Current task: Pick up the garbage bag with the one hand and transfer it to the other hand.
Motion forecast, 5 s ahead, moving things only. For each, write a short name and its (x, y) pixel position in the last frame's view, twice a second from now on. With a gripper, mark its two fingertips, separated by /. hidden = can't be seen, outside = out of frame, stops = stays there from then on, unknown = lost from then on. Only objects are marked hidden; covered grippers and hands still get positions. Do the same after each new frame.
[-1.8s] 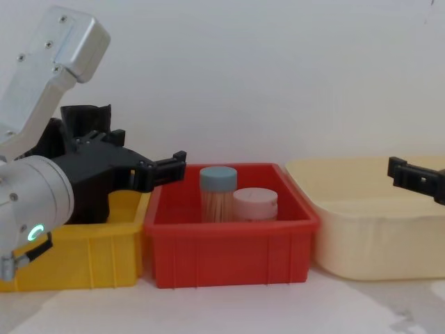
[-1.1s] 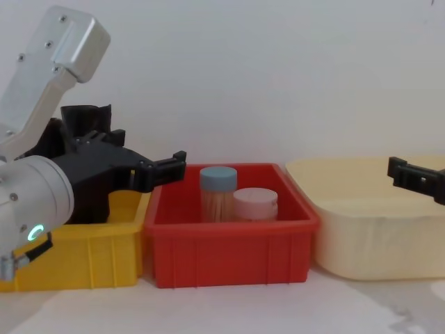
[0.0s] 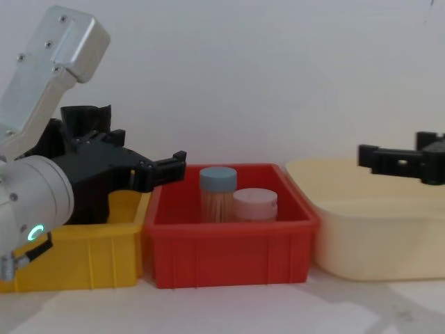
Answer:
pink-lidded toothpick jar: (254, 228) (254, 228) (254, 228) (254, 228) (254, 228) (254, 226) (261, 190) (295, 141) (342, 126) (386, 206) (413, 209)
robot's left gripper: (127, 131)/(186, 153) (127, 131)/(186, 153) (127, 131)/(186, 153) (127, 131)/(186, 153) (127, 131)/(186, 153) (127, 131)/(186, 153) (127, 131)/(186, 153) (127, 131)/(186, 153) (127, 131)/(186, 153) (127, 131)/(186, 153) (135, 124)/(193, 145)
robot's right gripper: (364, 153)/(419, 137) (284, 170)/(331, 149) (249, 178)/(294, 156) (230, 194)/(273, 170) (225, 205)/(266, 180) (231, 206)/(258, 190) (235, 175)/(263, 160) (267, 90)/(296, 76) (319, 89)/(347, 72) (344, 137)/(377, 110) (352, 152)/(388, 120)

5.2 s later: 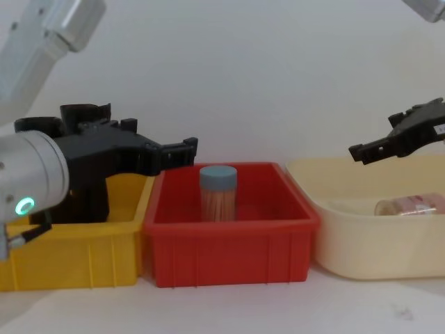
black garbage bag roll with red label: (49, 189) (49, 189) (49, 189) (49, 189) (49, 189) (49, 189) (49, 188) (48, 186) (51, 170) (71, 101) (123, 79)
robot's left gripper: (139, 119)/(197, 139) (116, 123)/(178, 138) (57, 136)/(125, 150) outside/(69, 158) outside/(57, 153) (1, 124)/(65, 138) (15, 125)/(73, 136) (31, 129)/(66, 134) (36, 121)/(65, 125) (49, 44)/(75, 48) (99, 4)/(123, 7)

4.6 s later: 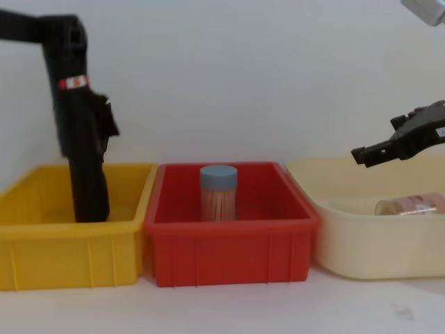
black garbage bag roll with red label: (75, 87) (135, 77) (189, 68) (218, 65) (225, 64) (229, 62) (241, 64) (249, 75) (249, 72) (249, 68) (249, 67)
robot's left gripper: (56, 28)/(82, 32) (115, 4)/(139, 6) (174, 5)/(197, 4) (199, 2)/outside (206, 0)/outside outside outside (240, 11)/(261, 10) (240, 11)/(261, 11) (241, 0)/outside (243, 2)/outside
robot's right gripper: (356, 157)/(391, 125) (356, 157)/(391, 125) (356, 157)/(391, 125) (352, 154)/(387, 123) (311, 118)/(346, 91) (273, 101)/(308, 77) (264, 119)/(299, 95) (260, 114)/(295, 90) (233, 107)/(267, 84) (214, 124)/(248, 100) (213, 123)/(248, 99)

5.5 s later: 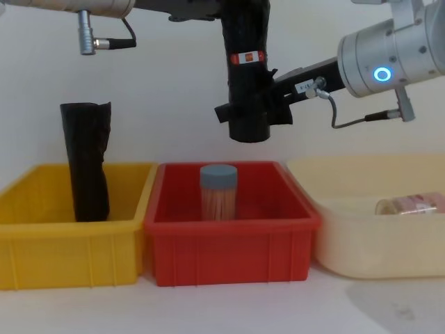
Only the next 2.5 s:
pink-lidded toothpick jar: (413, 209) (413, 209) (413, 209) (413, 209) (440, 209) (440, 209)
black garbage bag roll with red label: (249, 70) (251, 70) (293, 85) (336, 100) (357, 191) (359, 202)
robot's left gripper: (242, 4)/outside (243, 4)/outside (233, 9)/outside (229, 10)/outside stops
robot's right gripper: (218, 116)/(244, 100) (222, 112)/(242, 99) (238, 109)/(258, 97) (300, 123)/(320, 111) (356, 171)/(385, 150) (374, 189)/(408, 162)

